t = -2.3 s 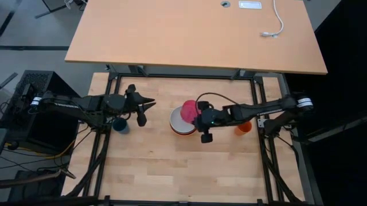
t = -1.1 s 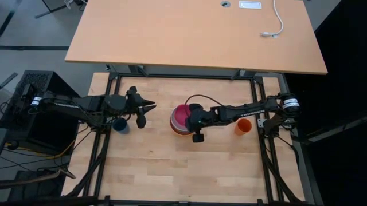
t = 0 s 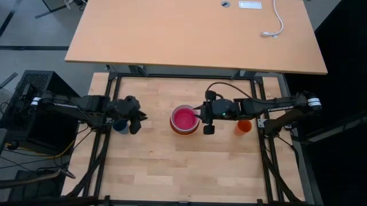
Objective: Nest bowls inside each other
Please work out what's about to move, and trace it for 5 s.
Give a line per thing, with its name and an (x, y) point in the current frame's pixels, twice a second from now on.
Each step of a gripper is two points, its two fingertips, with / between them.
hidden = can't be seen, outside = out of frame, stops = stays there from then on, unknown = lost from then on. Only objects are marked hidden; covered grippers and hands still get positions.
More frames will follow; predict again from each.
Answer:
robot's left gripper: (147, 115)/(148, 117) (135, 115)/(136, 116) (125, 123)/(126, 124) (123, 128)/(126, 134) (119, 125)/(123, 133) (121, 127)/(124, 134) (125, 132)/(125, 132) (136, 125)/(136, 125) (153, 117)/(153, 117) (161, 124)/(161, 124) (163, 125)/(163, 125)

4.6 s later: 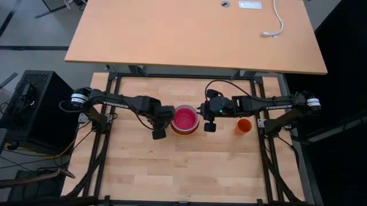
robot's left gripper: (162, 124)/(162, 124) (163, 125)/(163, 125) (163, 124)/(163, 126) (163, 124)/(163, 128) (161, 127)/(162, 130) (160, 127)/(160, 131) (163, 125)/(164, 131) (161, 116)/(162, 122) (148, 110)/(149, 112) (147, 116)/(147, 119) (147, 116)/(148, 120)
robot's right gripper: (197, 112)/(197, 109) (197, 112)/(197, 109) (197, 112)/(197, 109) (197, 112)/(197, 109) (197, 112)/(197, 109) (196, 112)/(197, 108) (196, 113)/(196, 108) (205, 110)/(205, 106) (223, 109)/(224, 106) (233, 123)/(234, 119) (237, 127)/(239, 122)

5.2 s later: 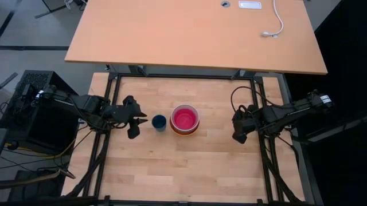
orange cup: hidden (245, 122) (235, 108) (239, 101) hidden (249, 100) stops
robot's right gripper: (237, 127)/(240, 121) (240, 131)/(244, 125) (241, 129)/(244, 124) (232, 112)/(237, 107) (236, 99)/(242, 95) (236, 94)/(242, 91) (238, 90)/(244, 86) (242, 93)/(248, 89) (245, 95)/(249, 90) stops

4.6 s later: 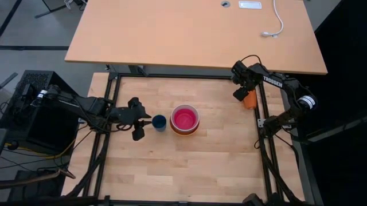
orange cup: (249, 99) (249, 99) (250, 104) (251, 110) (250, 110) (249, 111) (248, 107) (246, 101) (245, 96) stops
robot's right gripper: (245, 93)/(249, 89) (245, 92)/(249, 89) (246, 97)/(250, 94) (253, 105)/(254, 104) (255, 106)/(255, 106) (260, 106)/(261, 105) (261, 114)/(262, 113) (257, 106)/(257, 106) (252, 104)/(252, 104) (245, 85)/(245, 85) (249, 88)/(249, 88)

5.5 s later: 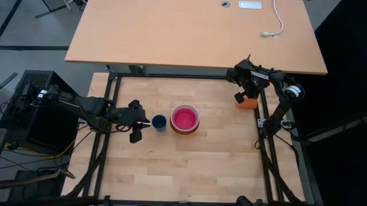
orange cup: (247, 102) (248, 106) (247, 99) hidden hidden hidden (244, 82) hidden hidden hidden hidden
robot's left gripper: (151, 123)/(151, 126) (150, 125)/(150, 128) (150, 126)/(150, 129) (150, 126)/(150, 128) (150, 126)/(150, 128) (150, 126)/(150, 128) (149, 126)/(149, 128) (148, 130)/(148, 133) stops
robot's right gripper: (257, 98)/(257, 98) (252, 102)/(252, 102) (249, 108)/(249, 108) (246, 99)/(246, 99) (253, 90)/(253, 90) (251, 83)/(251, 83) (255, 79)/(255, 79) (256, 82)/(256, 82) (250, 86)/(250, 86) (240, 87)/(240, 87) (231, 92)/(231, 92)

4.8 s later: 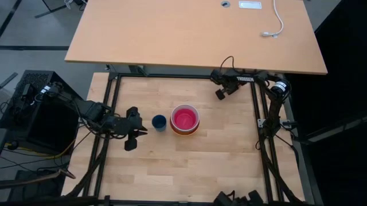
orange cup: hidden (240, 80) (240, 79) (240, 79) (240, 79) (239, 82) (233, 92) hidden hidden hidden hidden
robot's right gripper: (234, 90)/(234, 90) (230, 84)/(230, 84) (234, 77)/(234, 76) (234, 79)/(239, 75) (234, 82)/(239, 79) (234, 87)/(236, 86) (227, 99)/(227, 99) (215, 121)/(215, 121) (211, 132)/(211, 132) (208, 132)/(208, 132) (207, 133)/(207, 133)

